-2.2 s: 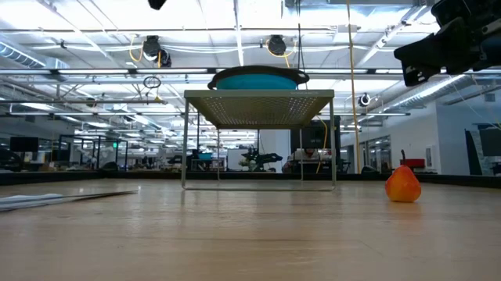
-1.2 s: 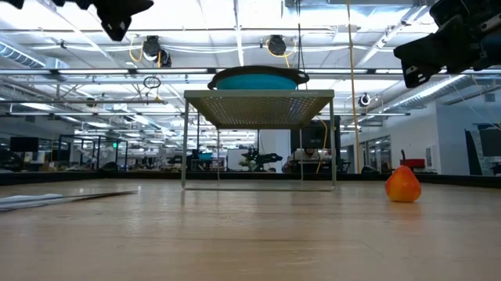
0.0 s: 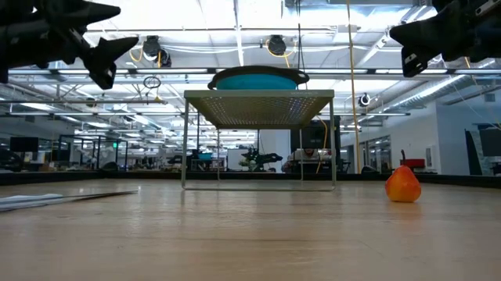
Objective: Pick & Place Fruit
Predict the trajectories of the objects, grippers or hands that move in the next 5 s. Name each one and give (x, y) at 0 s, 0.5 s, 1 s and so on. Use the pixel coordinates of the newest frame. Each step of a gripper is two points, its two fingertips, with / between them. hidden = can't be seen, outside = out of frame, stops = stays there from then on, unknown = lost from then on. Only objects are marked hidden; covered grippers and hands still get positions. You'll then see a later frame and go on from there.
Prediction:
robot's left gripper: (137, 35)/(118, 7) (136, 55)/(119, 28) (126, 60)/(107, 35) (116, 70)/(97, 47) (114, 76)/(95, 53) stops
robot's right gripper: (391, 34)/(391, 34) (391, 34)/(391, 34) (383, 43)/(383, 43) (362, 29)/(362, 29) (372, 5)/(372, 5) (383, 40)/(383, 40) (393, 66)/(386, 68) (405, 68)/(378, 75) (410, 119)/(375, 120) (417, 134)/(381, 135) (417, 166)/(382, 162)

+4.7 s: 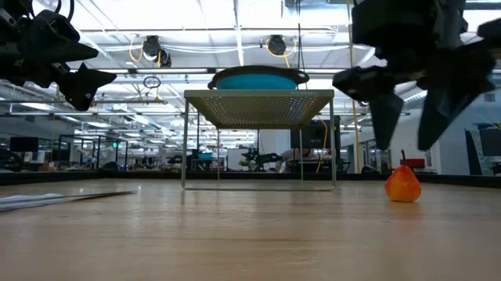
orange-red pear: (403, 184) (403, 184) (400, 184) (399, 183) (397, 180) (379, 166) hidden hidden hidden hidden (251, 7)
robot's right gripper: (422, 151)/(386, 150) (415, 171)/(381, 167) (404, 191)/(373, 184) (409, 203)/(378, 195) (405, 202)/(382, 197) (372, 170)/(353, 167) (287, 42)/(275, 50) outside outside outside outside

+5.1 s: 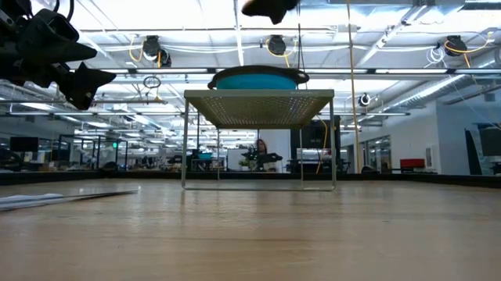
orange-red pear: (251, 7) (270, 36) hidden hidden hidden hidden (276, 62) hidden hidden hidden hidden
robot's left gripper: (114, 76)/(95, 55) (117, 78)/(101, 57) (118, 78)/(101, 58) stops
robot's right gripper: (244, 9)/(248, 5) (273, 41)/(278, 39) (275, 58)/(279, 59) (275, 69)/(279, 69) (277, 70)/(281, 73) (275, 68)/(279, 71) (269, 66)/(273, 70) (268, 71)/(272, 75) (270, 75)/(275, 79) (268, 73)/(276, 80) (266, 58)/(273, 66)

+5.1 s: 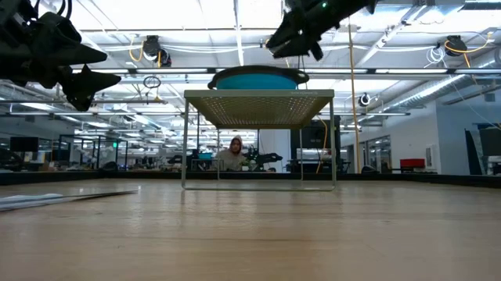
robot's left gripper: (119, 80)/(105, 59) (119, 80)/(105, 59) (119, 80)/(105, 59) (119, 81)/(105, 59) (119, 81)/(105, 58) (120, 74)/(106, 50) (121, 69)/(107, 44) (121, 62)/(107, 36) (122, 55)/(107, 28) (122, 58)/(109, 27) (128, 83)/(129, 54)
robot's right gripper: (267, 49)/(274, 58) (296, 20)/(297, 24) (324, 6)/(324, 6) (356, 27)/(356, 27) (387, 34)/(386, 34) (400, 37)/(400, 37) (396, 55)/(396, 55) (389, 76)/(389, 76) (390, 82)/(390, 82) stops

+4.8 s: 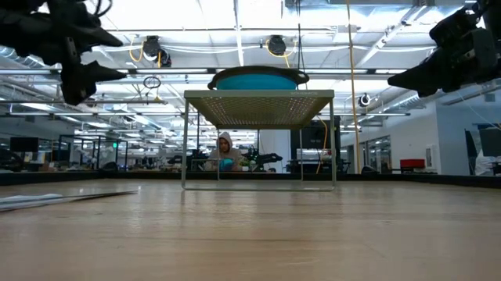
robot's left gripper: (127, 74)/(121, 44) (137, 85)/(145, 58) (132, 85)/(151, 61) (99, 112)/(129, 90) (40, 129)/(82, 108) outside/(30, 123) outside/(1, 141) outside/(5, 137) outside/(36, 139) outside/(44, 140) outside/(12, 148)

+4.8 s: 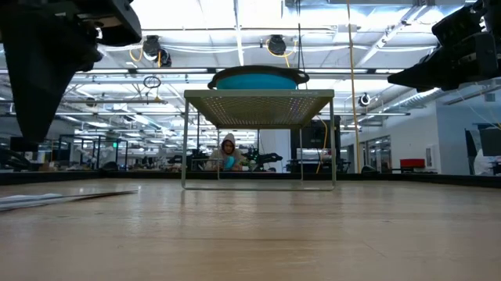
grey-handled knife: (49, 200) (49, 200) (49, 200) (49, 200) (40, 200) (38, 201) (49, 155) (63, 99) (101, 51) (172, 16) (212, 31)
robot's left gripper: outside/(34, 144) outside outside outside outside outside outside (7, 128)/(16, 127) (70, 52)/(76, 50) (127, 27)/(130, 26) (161, 44)/(161, 43)
robot's right gripper: (389, 80)/(389, 80) (389, 80)/(389, 80) (389, 80)/(389, 80) (389, 80)/(389, 80) (389, 80)/(389, 80) (389, 80)/(389, 80) (389, 80)/(389, 80) (387, 65)/(387, 65) (386, 53)/(386, 53) stops

